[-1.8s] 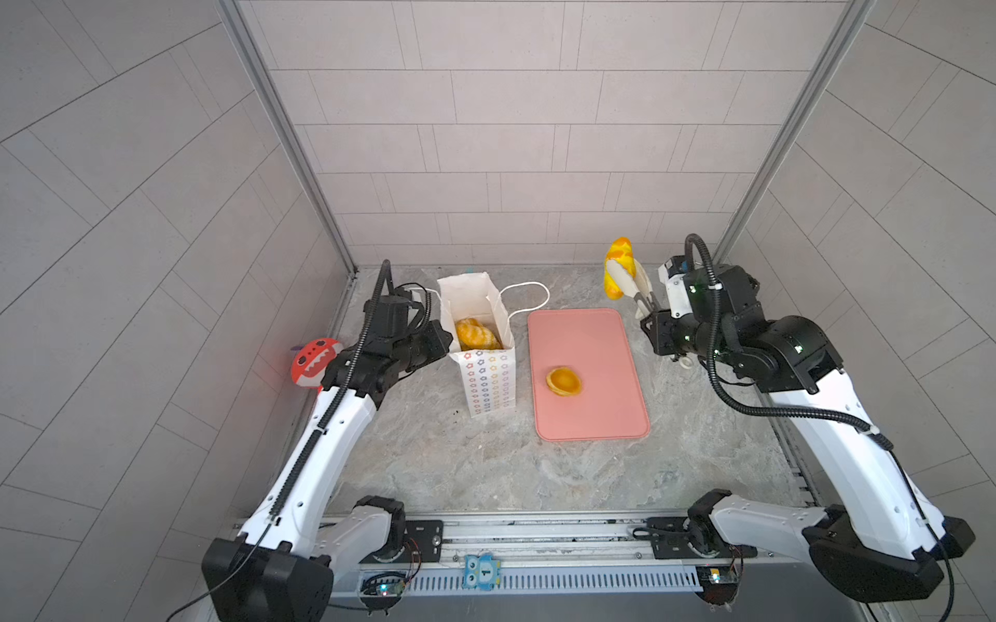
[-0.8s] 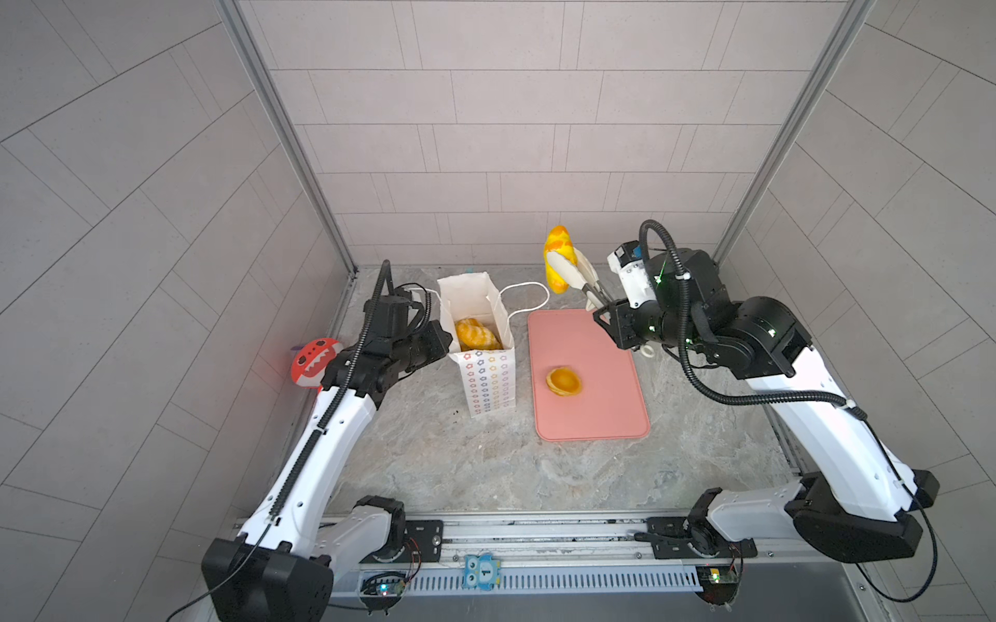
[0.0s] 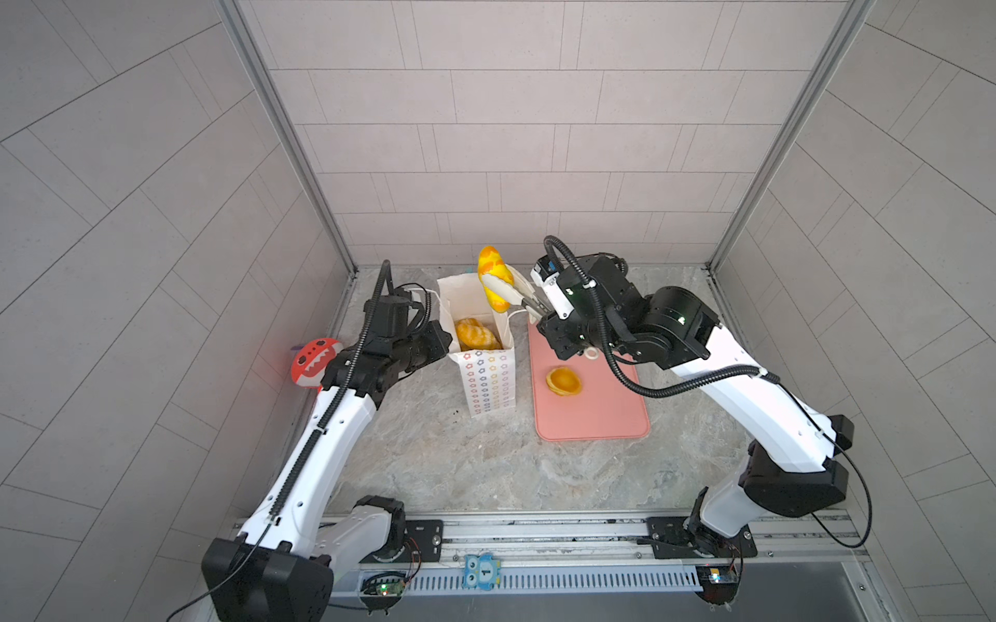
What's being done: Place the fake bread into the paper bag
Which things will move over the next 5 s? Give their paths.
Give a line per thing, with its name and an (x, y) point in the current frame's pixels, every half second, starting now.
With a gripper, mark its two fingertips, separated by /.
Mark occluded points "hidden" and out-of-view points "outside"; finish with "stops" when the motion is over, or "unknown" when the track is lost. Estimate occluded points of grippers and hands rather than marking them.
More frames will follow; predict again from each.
long yellow bread: (495, 280) (481, 295) (482, 299) (479, 309) (476, 317) stops
white-tipped tongs: (534, 308) (515, 319) (512, 322) (515, 317) (524, 309) (562, 294) (607, 297) (615, 331) (613, 361) (599, 382) (593, 393)
right gripper: (540, 319)/(551, 308) (520, 328)/(529, 317) (517, 331)/(526, 320) (518, 329)/(531, 314) (525, 323)/(543, 307) (560, 308)/(582, 292) (602, 308)/(626, 297) (610, 339)/(631, 328) (610, 367)/(629, 355) (599, 388)/(616, 375) (592, 399)/(607, 387)

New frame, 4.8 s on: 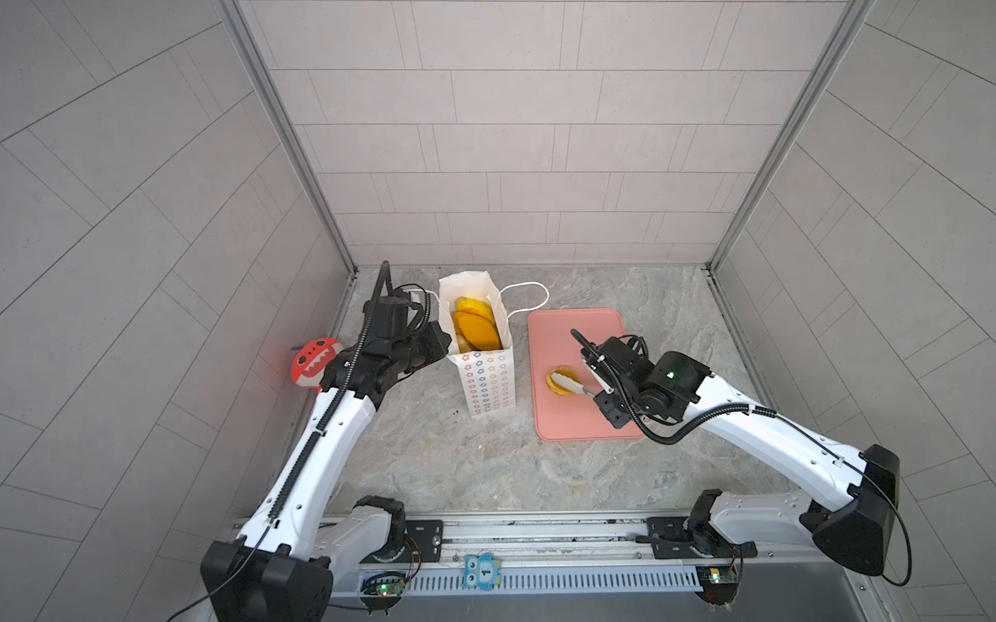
round yellow tart: (563, 381) (563, 381) (562, 381) (563, 380) (568, 373) (579, 359) (598, 341) (610, 323) (614, 293) (616, 264) (613, 243)
white-tipped tongs: (595, 392) (591, 395) (587, 399) (584, 400) (588, 393) (599, 379) (619, 362) (632, 345) (639, 321) (644, 299) (640, 281)
right gripper: (595, 398)/(610, 386) (589, 400)/(603, 390) (583, 403)/(596, 393) (580, 403)/(590, 395) (582, 396)/(593, 388) (593, 384)/(605, 376) (613, 370)/(626, 362) (627, 356)/(640, 348) (636, 332)/(649, 324) (643, 311)/(657, 303) (640, 297)/(655, 289)

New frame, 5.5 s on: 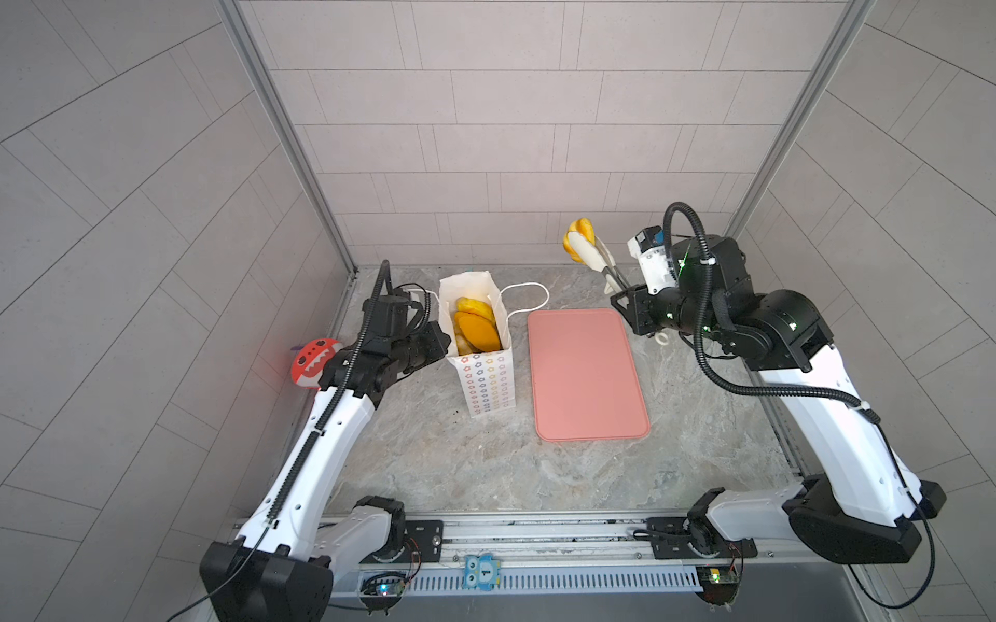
round yellow tart: (579, 239) (537, 251) (506, 266) (479, 294) hidden hidden hidden hidden hidden hidden hidden
white-tipped tongs: (613, 278) (576, 287) (546, 297) (517, 316) (514, 314) (522, 308) (542, 299) (574, 292) (652, 273) (686, 288) (682, 317)
left gripper: (450, 334)/(447, 330) (450, 334)/(447, 330) (450, 334)/(447, 330) (450, 334)/(447, 330) (450, 334)/(447, 330) (452, 336)/(444, 324) (459, 330)/(444, 314) (451, 323)/(437, 304) (421, 313)/(410, 286) (393, 291)/(373, 266) (398, 310)/(379, 288)
right gripper: (615, 297)/(630, 288) (580, 305)/(595, 294) (552, 314)/(565, 303) (523, 328)/(532, 317) (520, 328)/(535, 311) (526, 323)/(544, 304) (542, 315)/(563, 296) (573, 307)/(595, 291) (644, 286)/(669, 279) (677, 292)/(697, 288) (670, 320)/(690, 317)

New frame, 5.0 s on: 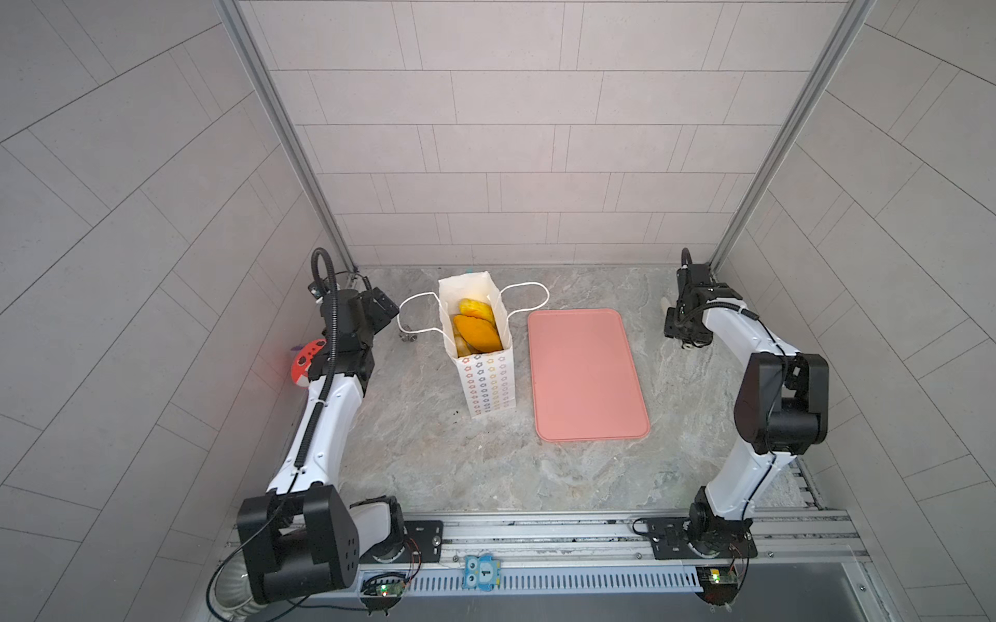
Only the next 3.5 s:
white-tipped tongs: (682, 319) (678, 343) (684, 351) stops
left gripper: (398, 311)/(380, 289) (396, 325)/(378, 302) (403, 333)/(384, 312) (414, 343)/(396, 319) (417, 355)/(402, 330) (425, 370)/(413, 345) stops
right gripper: (669, 322)/(689, 319) (664, 344)/(690, 341) (663, 344)/(697, 343) (662, 338)/(695, 338) (651, 358)/(683, 358) (645, 363)/(676, 363) stops

